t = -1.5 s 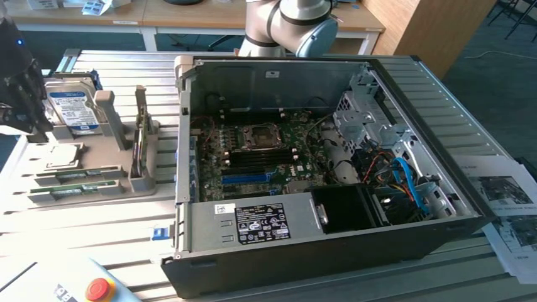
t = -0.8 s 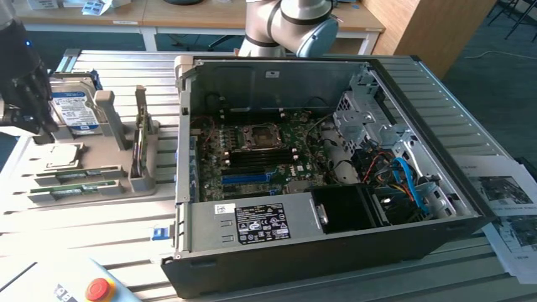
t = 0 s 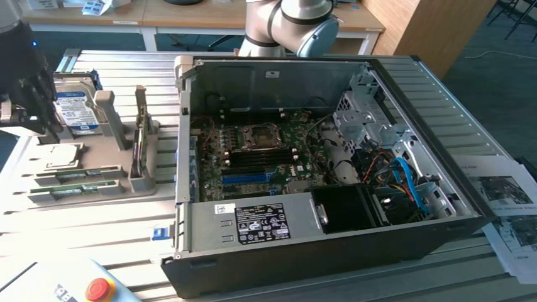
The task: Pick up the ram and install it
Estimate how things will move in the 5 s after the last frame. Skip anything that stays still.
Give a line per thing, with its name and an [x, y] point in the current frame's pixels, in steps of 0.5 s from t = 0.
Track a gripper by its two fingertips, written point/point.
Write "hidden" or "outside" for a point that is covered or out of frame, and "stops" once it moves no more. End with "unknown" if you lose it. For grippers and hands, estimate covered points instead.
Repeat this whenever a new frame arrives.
gripper: [55, 132]/[52, 142] [56, 133]/[52, 143] [58, 137]/[55, 147] [60, 141]/[58, 151] [63, 145]/[60, 154] [65, 149]/[62, 158] [67, 152]/[65, 162] [70, 156]/[67, 165] stops

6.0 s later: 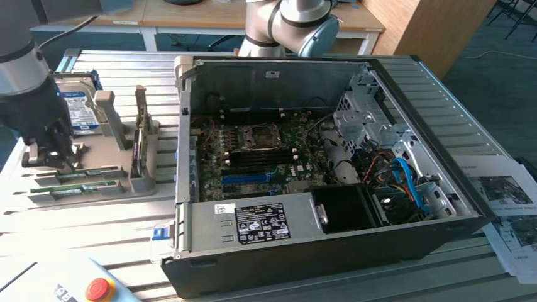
gripper: [71, 163]/[68, 172] [73, 167]/[70, 176] [75, 170]/[72, 179] [77, 173]/[74, 182] [78, 175]/[75, 184] stops

